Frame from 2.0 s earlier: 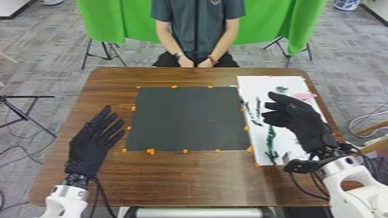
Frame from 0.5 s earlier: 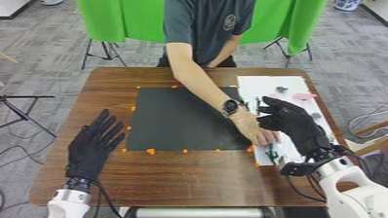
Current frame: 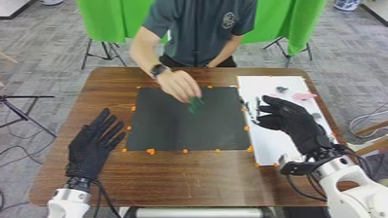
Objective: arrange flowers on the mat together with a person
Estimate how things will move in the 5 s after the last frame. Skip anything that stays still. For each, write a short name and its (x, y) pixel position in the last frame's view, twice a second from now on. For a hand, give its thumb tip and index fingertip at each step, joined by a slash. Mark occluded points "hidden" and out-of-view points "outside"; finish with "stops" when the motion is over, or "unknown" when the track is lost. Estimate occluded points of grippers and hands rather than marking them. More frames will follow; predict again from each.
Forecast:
curved green leafy sprig: (195, 104) (157, 124) (156, 133) stops
olive branched sprig with thin stems: hidden hidden hidden hidden (315, 146) (315, 146) (315, 146) (316, 145) (295, 142) (260, 137) (224, 132)
right black-gloved robot hand: (258, 124)/(256, 118) (258, 125)/(256, 119) (262, 126)/(260, 119) (299, 125)/(289, 110) (329, 129)/(312, 116) (306, 140)/(305, 143) (309, 150)/(325, 146) (316, 154)/(331, 150) (300, 149)/(308, 146) (266, 141)/(272, 137) (232, 133)/(236, 127)
human hand with wristwatch on the left: (199, 93)/(196, 99) (162, 116)/(154, 121) (163, 95)/(157, 99) (177, 54)/(175, 60) (193, 62)/(191, 67) stops
human hand with bracelet on the right: (205, 67)/(207, 71) (204, 66)/(206, 70) (202, 66)/(204, 70) (199, 65)/(201, 69) stops

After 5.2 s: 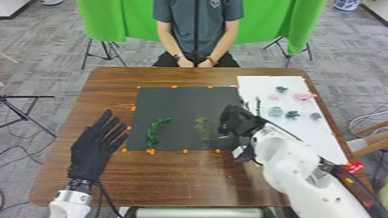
olive branched sprig with thin stems: (210, 130) (203, 129) (195, 127) (187, 132) (181, 134) (177, 136) stops
left black-gloved robot hand: (127, 135)/(125, 125) (128, 134)/(126, 124) (129, 133)/(127, 124) (130, 133)/(128, 124) (131, 132)/(130, 123) (133, 132)/(131, 122) (132, 131)/(131, 122) (127, 132)/(126, 122) (117, 133)/(115, 122) (113, 134)/(110, 123) (114, 134)/(112, 123)
right black-gloved robot hand: (219, 130)/(222, 124) (211, 130)/(214, 123) (204, 130)/(206, 122) (192, 137)/(197, 129) (182, 139)/(182, 131) (181, 140)/(174, 128) (184, 131)/(175, 117) (228, 102)/(222, 93) (285, 102)/(284, 94) (300, 114)/(301, 105) (298, 116)/(299, 108)
human hand with wristwatch on the left: (193, 63)/(191, 68) (193, 63)/(191, 68) (193, 63)/(191, 68) (193, 63)/(191, 68) (193, 63)/(191, 68) (193, 63)/(191, 68) (193, 63)/(191, 68) (193, 63)/(191, 68) (193, 63)/(191, 68) (189, 52)/(188, 58) (209, 64)/(208, 72)

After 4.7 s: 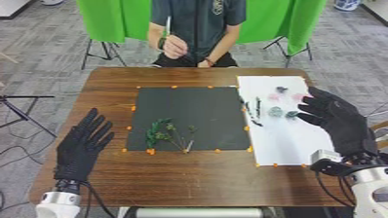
dark green forked sprig: (252, 111) (250, 108) (235, 116) (214, 132) stops
right black-gloved robot hand: (297, 115)/(298, 107) (299, 117)/(300, 108) (299, 119)/(299, 110) (297, 121)/(296, 113) (277, 115)/(275, 109) (273, 108)/(270, 103) (273, 108)/(272, 102) (273, 111)/(274, 102) (273, 113)/(277, 102) (274, 114)/(277, 104) (274, 114)/(276, 106)
human hand with wristwatch on the left: (186, 45)/(186, 51) (224, 77)/(223, 86) (235, 107)/(232, 117) (216, 122)/(211, 133) (186, 63)/(184, 70) (190, 59)/(188, 65) (193, 62)/(191, 67) stops
human hand with bracelet on the right: (198, 64)/(200, 68) (202, 66)/(204, 70) (205, 67)/(206, 71) (205, 67)/(207, 71) (200, 66)/(202, 70) stops

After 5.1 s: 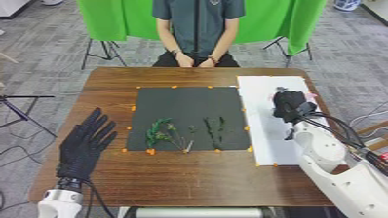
pale turquoise rose: (277, 112) (261, 106) (188, 92) (141, 110) hidden hidden (141, 135) stops
left black-gloved robot hand: (116, 133)/(114, 122) (110, 133)/(109, 123) (96, 136)/(95, 125) (95, 129)/(93, 118) (98, 123)/(97, 112) (100, 120)/(99, 108) (100, 120)/(99, 109) (100, 125)/(99, 114) (108, 124)/(107, 114) (114, 129)/(112, 118) (116, 130)/(115, 120)
right black-gloved robot hand: (274, 114)/(276, 107) (261, 110)/(259, 102) (194, 98)/(187, 87) (145, 116)/(136, 104) (139, 126)/(128, 116) (137, 131)/(125, 121) (140, 122)/(129, 110) (151, 98)/(142, 84) (262, 82)/(260, 72) (291, 118)/(289, 111) (292, 126)/(290, 120)
human hand with wristwatch on the left: (193, 62)/(191, 67) (193, 62)/(191, 67) (193, 62)/(191, 67) (193, 62)/(191, 67) (193, 62)/(191, 67) (193, 62)/(191, 67) (193, 62)/(191, 67) (193, 62)/(191, 67) (193, 62)/(191, 67) (191, 55)/(192, 61) (229, 72)/(226, 79)

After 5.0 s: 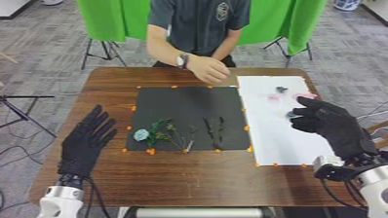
blue flower with dark leaves: (293, 114) (293, 114) (233, 93) (158, 111) stops
right black-gloved robot hand: (292, 126)/(290, 120) (288, 127)/(286, 122) (287, 127)/(286, 122) (280, 124)/(278, 119) (275, 122)/(273, 117) (288, 119)/(283, 116) (269, 104)/(269, 87) (290, 94)/(295, 76) (319, 104)/(327, 90) (316, 112)/(322, 100) (313, 119)/(318, 110)
human hand with wristwatch on the left: (229, 72)/(226, 79) (290, 106)/(289, 117) (230, 87)/(232, 97) (162, 96)/(157, 109) (167, 51)/(166, 60) (193, 61)/(190, 67) stops

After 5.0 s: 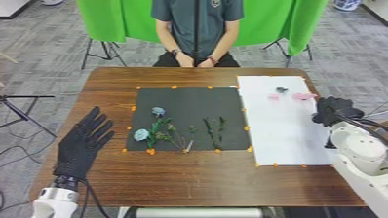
small grey-blue flower: (316, 116) (310, 115) (246, 104) (179, 108) (163, 122) (163, 126) (165, 128) (168, 130) stops
right black-gloved robot hand: (313, 119)/(318, 110) (307, 118)/(310, 109) (249, 109)/(246, 98) (185, 113)/(177, 102) (169, 127)/(158, 115) (168, 131)/(157, 117) (168, 131)/(156, 116) (183, 129)/(173, 114) (222, 128)/(216, 116) (261, 128)/(258, 118) (284, 122)/(283, 113)
human hand with wristwatch on the left: (193, 62)/(191, 68) (193, 62)/(191, 68) (193, 62)/(191, 68) (193, 62)/(191, 68) (193, 62)/(191, 68) (193, 62)/(191, 68) (193, 62)/(191, 68) (193, 60)/(191, 66) (193, 55)/(191, 61) (192, 50)/(190, 56) (190, 45)/(191, 52)

